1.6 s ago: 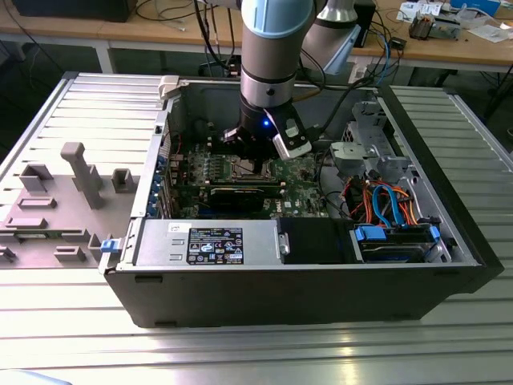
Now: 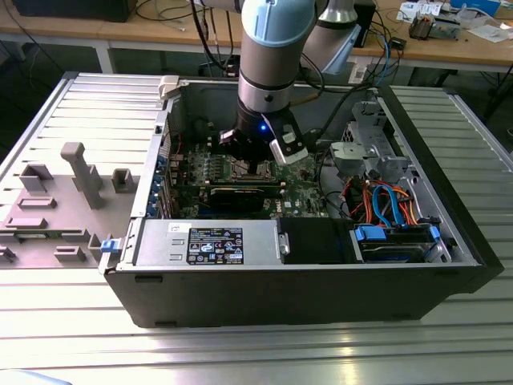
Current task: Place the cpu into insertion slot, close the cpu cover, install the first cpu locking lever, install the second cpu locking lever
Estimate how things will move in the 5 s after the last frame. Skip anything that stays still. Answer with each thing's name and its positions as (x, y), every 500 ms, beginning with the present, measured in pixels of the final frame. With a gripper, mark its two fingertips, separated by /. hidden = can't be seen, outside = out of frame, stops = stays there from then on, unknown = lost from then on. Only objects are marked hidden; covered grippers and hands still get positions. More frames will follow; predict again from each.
gripper: (253, 170)/(253, 170) (249, 171)/(249, 171) (245, 172)/(245, 172) (242, 173)/(242, 173) (239, 175)/(238, 175) (236, 175)/(236, 175) (234, 177)/(234, 177) stops

